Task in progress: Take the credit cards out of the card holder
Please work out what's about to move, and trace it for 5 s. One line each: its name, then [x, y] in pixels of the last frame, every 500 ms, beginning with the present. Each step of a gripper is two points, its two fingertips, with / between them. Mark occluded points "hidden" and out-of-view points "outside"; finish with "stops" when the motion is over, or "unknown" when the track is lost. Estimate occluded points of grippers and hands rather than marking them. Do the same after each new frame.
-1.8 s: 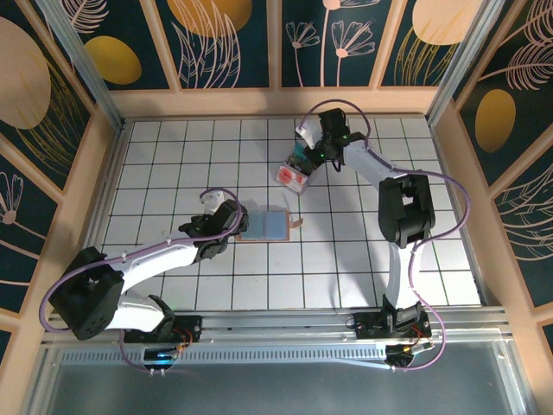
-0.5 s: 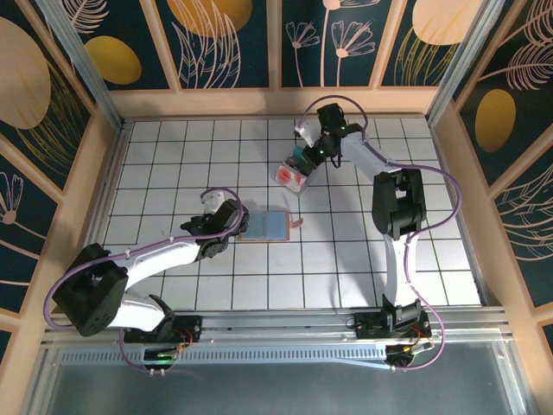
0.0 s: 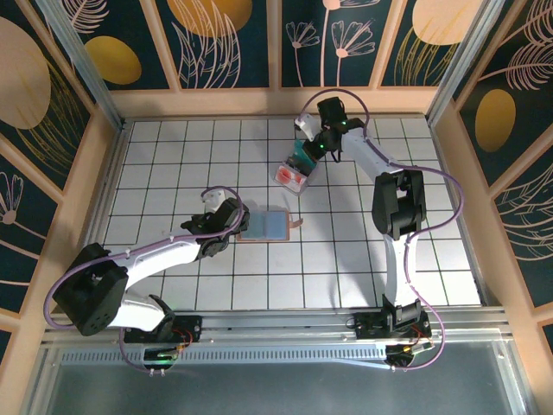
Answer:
tan card holder with clear sleeves: [263, 226] [263, 226] [263, 226] [263, 226] [263, 226] [262, 226] [262, 226] [262, 230] [262, 234] [262, 239] [264, 241]
robot's left gripper: [206, 217]/[236, 212] [206, 216]/[237, 211] [207, 215]/[237, 210] [205, 213]/[236, 207] [184, 218]/[212, 205] [170, 229]/[196, 211] [173, 230]/[198, 213] [176, 229]/[202, 213] stops
robot's right gripper: [307, 150]/[307, 150] [308, 155]/[308, 155] [307, 157]/[311, 153] [313, 141]/[320, 138] [274, 206]/[285, 204] [249, 225]/[265, 221] [245, 228]/[262, 224] [247, 240]/[256, 236] [249, 243]/[263, 237] [244, 246]/[258, 239] [244, 251]/[258, 244]

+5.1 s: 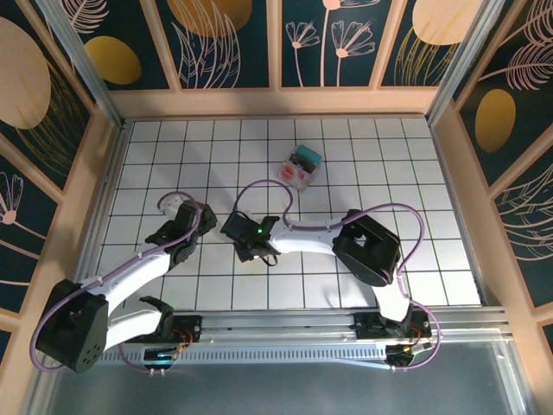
robot's left gripper: [177, 227]/[203, 212] [176, 226]/[203, 211] [176, 222]/[203, 207] [181, 217]/[210, 206] [205, 221]/[234, 215] [209, 233]/[238, 226] [212, 242]/[241, 235] stops
robot's right gripper: [245, 251]/[257, 245] [250, 245]/[256, 243] [258, 236]/[268, 233] [278, 234]/[289, 232] [291, 231]/[300, 230] [286, 218]/[297, 217] [269, 227]/[275, 227] [263, 236]/[268, 236] stops

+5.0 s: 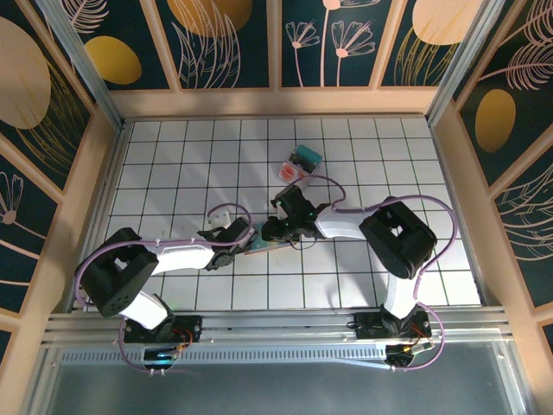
tan card holder with clear sleeves: [270, 234] [269, 233] [268, 233] [268, 233] [268, 233] [266, 233] [266, 233] [266, 233] [264, 231] [261, 229] [258, 227]
teal credit card: [258, 236] [257, 234] [257, 234] [257, 234] [259, 232] [260, 231] [261, 231] [263, 230] [268, 221] [278, 203] [298, 160]
robot's left gripper: [211, 242]/[240, 235] [211, 242]/[240, 235] [212, 241]/[240, 234] [212, 240]/[241, 234] [212, 240]/[241, 233] [212, 236]/[241, 232] [216, 232]/[246, 229] [218, 232]/[248, 230] [218, 232]/[248, 229] [211, 225]/[241, 224] [207, 216]/[238, 215]
robot's right gripper: [263, 237]/[267, 238] [260, 232]/[264, 233] [259, 231]/[262, 232] [262, 232]/[264, 233] [264, 230]/[266, 230] [268, 230]/[268, 230] [268, 231]/[268, 231] [263, 232]/[266, 234] [268, 230]/[268, 230] [278, 207]/[278, 207] [297, 167]/[297, 167]

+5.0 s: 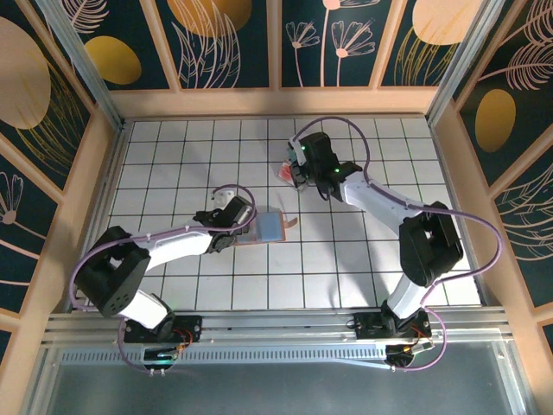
teal credit card: [298, 160] [307, 155] [307, 150] [306, 153] stops
robot's left gripper: [207, 216]/[237, 215] [200, 208]/[232, 203] [196, 205]/[228, 198] [195, 205]/[227, 198] [194, 206]/[226, 199] [193, 206]/[225, 198] [192, 206]/[224, 199] [193, 208]/[225, 201] stops
robot's right gripper: [297, 166]/[297, 166] [315, 143]/[315, 143] [309, 148]/[309, 148] [311, 154]/[311, 154] [311, 157]/[311, 157] [309, 157]/[312, 154] [311, 145]/[315, 142] [305, 150]/[306, 149] [300, 161]/[301, 160] [304, 155]/[305, 155] [311, 151]/[312, 150]

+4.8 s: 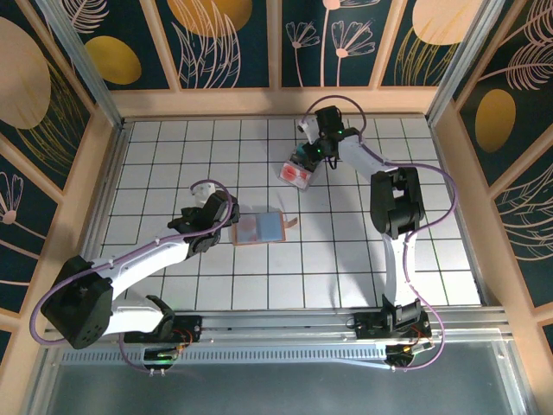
tan card holder with clear sleeves: [258, 227] [258, 227] [258, 227] [258, 227] [258, 227] [261, 233] [263, 239] [270, 238] [274, 235] stops
red and white credit card: [246, 228] [246, 228] [246, 228] hidden hidden hidden [252, 241] [257, 238] [262, 236] [263, 236] [266, 237]
robot's left gripper: [196, 209]/[227, 203] [193, 210]/[225, 203] [178, 219]/[207, 208] [174, 229]/[200, 212] [170, 235]/[194, 216] [170, 236]/[195, 217] [171, 230]/[196, 213] [177, 225]/[202, 209] [177, 222]/[203, 206] [185, 218]/[212, 205] [210, 219]/[238, 211]
robot's right gripper: [308, 153]/[310, 152] [310, 150]/[314, 148] [274, 182]/[283, 180] [245, 228]/[258, 224] [238, 231]/[254, 225] [240, 237]/[251, 232] [250, 243]/[253, 242] [258, 240]/[265, 237] [264, 234]/[275, 231] [281, 236]/[289, 233] [289, 230]/[297, 228]

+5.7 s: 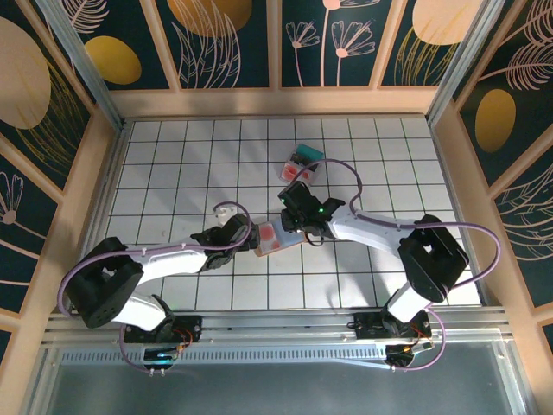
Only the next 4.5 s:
red and white credit card: [268, 237] [269, 237] [269, 236] [269, 236] [268, 235] [268, 235] [269, 234] [271, 231] [275, 229] [278, 227]
robot's right gripper: [288, 219]/[298, 218] [274, 229]/[281, 228] [269, 235]/[276, 235] [270, 236]/[277, 236] [269, 235]/[273, 235] [266, 234]/[269, 235] [268, 233]/[270, 234] [272, 229]/[273, 230] [280, 229]/[280, 229] [283, 227]/[283, 227]

